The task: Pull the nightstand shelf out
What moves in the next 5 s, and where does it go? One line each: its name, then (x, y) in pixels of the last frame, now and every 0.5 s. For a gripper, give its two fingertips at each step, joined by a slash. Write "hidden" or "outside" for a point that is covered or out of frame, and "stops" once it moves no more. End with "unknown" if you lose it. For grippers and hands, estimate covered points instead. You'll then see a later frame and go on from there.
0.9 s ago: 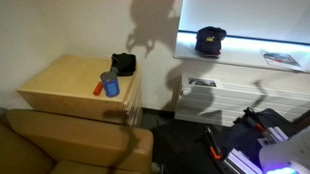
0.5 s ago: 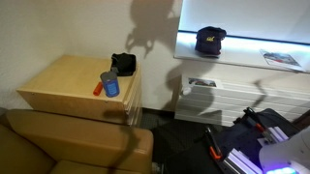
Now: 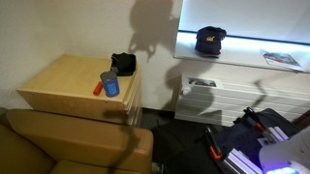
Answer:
gripper: outside (187, 57)/(166, 54) (188, 65)/(168, 64) (181, 79)/(164, 75) (171, 94)/(157, 88) (166, 90)/(152, 84) (153, 96)/(140, 89) (143, 94)/(130, 87) (144, 96)/(130, 88) (148, 99)/(135, 93) (145, 94)/(133, 87)

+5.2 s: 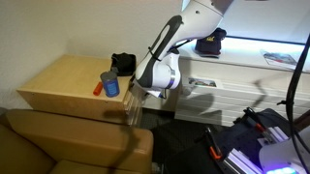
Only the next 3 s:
light wooden pull-out shelf: (107, 84) (107, 84) (107, 84) (115, 85) (127, 86) (144, 88) (156, 89)
gripper: (145, 94)/(133, 86) (143, 96)/(130, 88) (143, 97)/(130, 91) (145, 96)/(131, 91) (162, 96)/(149, 90) (189, 99)/(176, 93) unknown

